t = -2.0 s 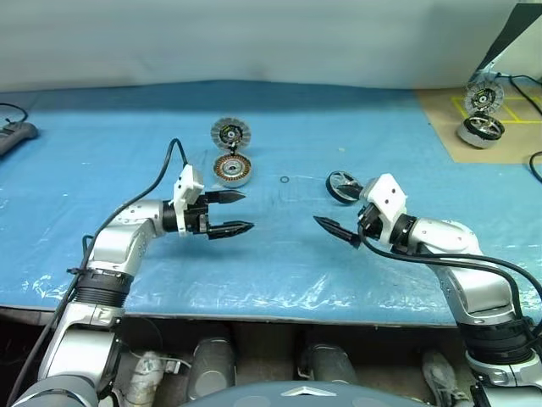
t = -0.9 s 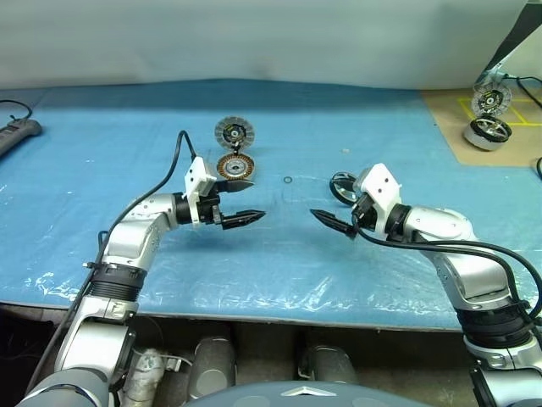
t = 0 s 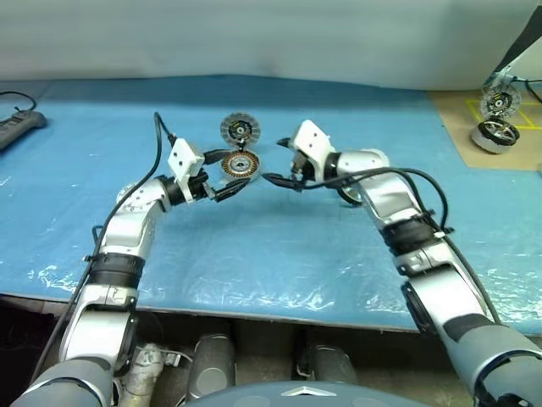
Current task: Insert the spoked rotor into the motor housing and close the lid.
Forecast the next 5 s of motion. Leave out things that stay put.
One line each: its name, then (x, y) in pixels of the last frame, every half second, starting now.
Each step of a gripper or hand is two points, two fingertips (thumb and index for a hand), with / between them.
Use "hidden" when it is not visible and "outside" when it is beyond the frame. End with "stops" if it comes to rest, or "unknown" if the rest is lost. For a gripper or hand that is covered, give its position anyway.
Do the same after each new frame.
motor housing with lid: (240, 159) (241, 160) (242, 161) (243, 162) (243, 163) (258, 176) (272, 194) (273, 205) (268, 215) (256, 221) (253, 222)
left gripper: (231, 152)/(251, 179) (251, 157)/(255, 181) (249, 158)/(251, 182) (246, 159)/(246, 184) (245, 159)/(243, 186) (258, 175)/(255, 201) (268, 194)/(264, 220) (270, 205)/(266, 230) (265, 213)/(258, 243) (252, 208)/(242, 241) (239, 182)/(237, 216)
right gripper: (276, 142)/(262, 176) (314, 170)/(290, 198) (324, 176)/(299, 203) (334, 181)/(307, 207) (341, 186)/(313, 210) (341, 187)/(313, 212) (342, 193)/(314, 217) (343, 198)/(314, 222) (343, 201)/(316, 224) (341, 197)/(314, 221) (330, 207)/(316, 245)

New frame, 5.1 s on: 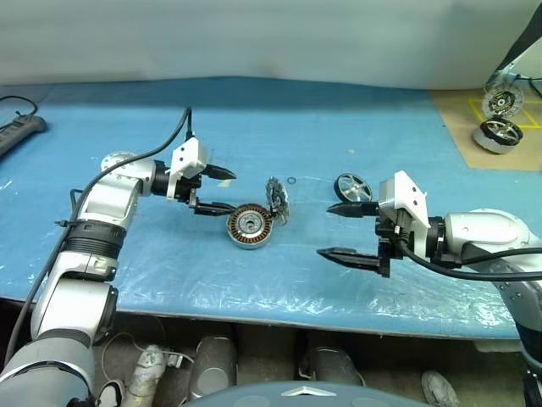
motor housing with lid: (253, 222) (254, 221) (254, 220) (251, 220) (250, 220) (257, 216) (267, 213) (271, 210) (261, 212) stops
left gripper: (236, 176)/(237, 209) (227, 190)/(234, 221) (216, 199)/(226, 228) (227, 202)/(237, 229) (224, 209)/(233, 237) (228, 208)/(237, 237) (231, 207)/(240, 236) (233, 207)/(243, 235) (233, 208)/(243, 236) (238, 210)/(248, 239) (243, 222)/(253, 253)
right gripper: (327, 209)/(317, 251) (260, 219)/(251, 254) (253, 207)/(241, 242) (256, 213)/(247, 250) (253, 216)/(248, 258) (261, 215)/(261, 250) (270, 214)/(276, 239) (275, 214)/(286, 231) (264, 211)/(277, 235) (273, 195)/(284, 231) (320, 168)/(302, 191)

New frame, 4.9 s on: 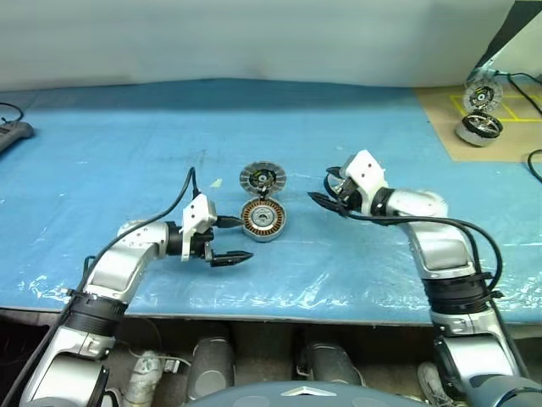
small black ring washer: hidden (281, 178) (281, 178) hidden hidden hidden hidden (299, 194) (289, 203) (265, 212) (262, 214)
left gripper: (244, 222)/(253, 254) (237, 220)/(254, 248) (226, 229)/(243, 257) (225, 233)/(239, 260) (223, 236)/(236, 263) (225, 235)/(236, 262) (231, 228)/(243, 255) (238, 221)/(250, 249) (241, 224)/(254, 253) (235, 224)/(249, 253) (229, 230)/(242, 257)
right gripper: (326, 170)/(307, 193) (297, 159)/(279, 181) (305, 170)/(285, 183) (304, 171)/(284, 184) (304, 172)/(284, 186) (302, 175)/(284, 190) (301, 182)/(289, 193) (299, 190)/(294, 196) (289, 202)/(287, 206) (267, 209)/(265, 215) (263, 211)/(261, 217)
human hand: outside outside (419, 170)/(394, 158) (393, 158)/(375, 149) (366, 147)/(355, 139) (425, 164)/(416, 158) outside outside outside outside outside

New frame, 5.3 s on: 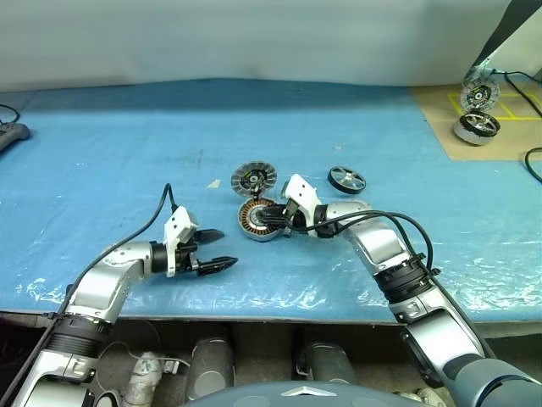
left gripper: (224, 234)/(238, 259) (225, 239)/(237, 265) (227, 236)/(240, 263) (230, 235)/(243, 261) (231, 236)/(244, 263) (232, 237)/(245, 265) (232, 237)/(244, 265) (238, 235)/(251, 263) (240, 233)/(253, 262) stops
right gripper: (260, 212)/(259, 218) (263, 208)/(257, 222) (265, 194)/(258, 207) (262, 190)/(259, 196) (264, 195)/(262, 200) (265, 201)/(264, 204) (288, 193)/(287, 197) (345, 169)/(329, 184) (369, 165)/(349, 185) (358, 174)/(349, 192) (350, 175)/(345, 194)

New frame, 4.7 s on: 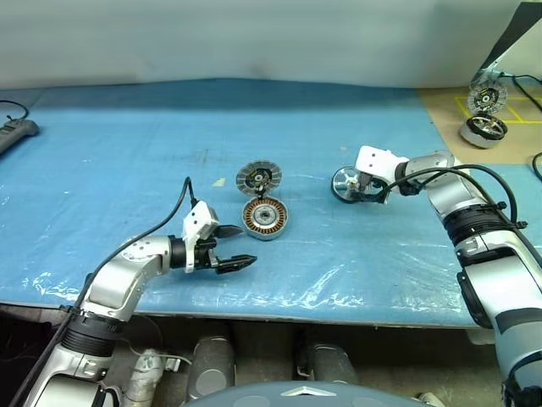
spoked rotor: (350, 185) (344, 188) (339, 191) (335, 191) (339, 189) (343, 187) (342, 188) (343, 189) (332, 194) (293, 193) (273, 203)
left gripper: (243, 230)/(257, 258) (240, 233)/(254, 261) (238, 237)/(250, 265) (237, 238)/(249, 267) (239, 239)/(251, 268) (240, 240)/(253, 269) (242, 238)/(255, 268) (241, 238)/(254, 268) (237, 243)/(249, 274) (240, 235)/(252, 264) (239, 235)/(251, 263)
right gripper: (354, 176)/(349, 195) (347, 174)/(342, 193) (341, 172)/(336, 190) (339, 171)/(333, 189) (336, 168)/(330, 188) (333, 164)/(326, 187) (339, 172)/(333, 193) (344, 182)/(341, 198) (335, 188)/(332, 201) (298, 185)/(293, 197) (278, 195)/(272, 207)

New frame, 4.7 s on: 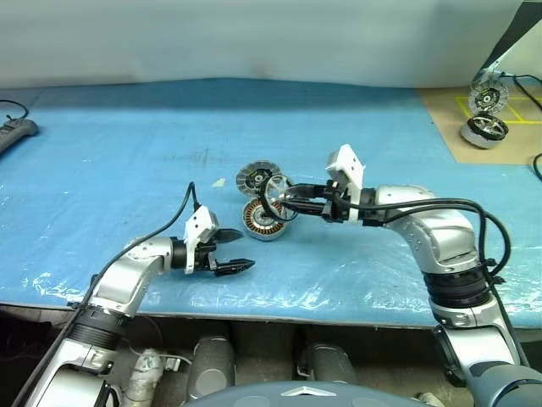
spoked rotor: (279, 198) (270, 206) (265, 212) (265, 213) (258, 212) (260, 212) (262, 212) (263, 208) (264, 203) (268, 206) (268, 214)
right gripper: (285, 190)/(279, 203) (273, 198)/(267, 210) (267, 204)/(261, 215) (270, 203)/(263, 216) (271, 197)/(259, 216) (260, 193)/(251, 213) (266, 198)/(257, 216) (267, 196)/(260, 211) (268, 194)/(263, 205) (271, 198)/(266, 207) (276, 201)/(265, 219)

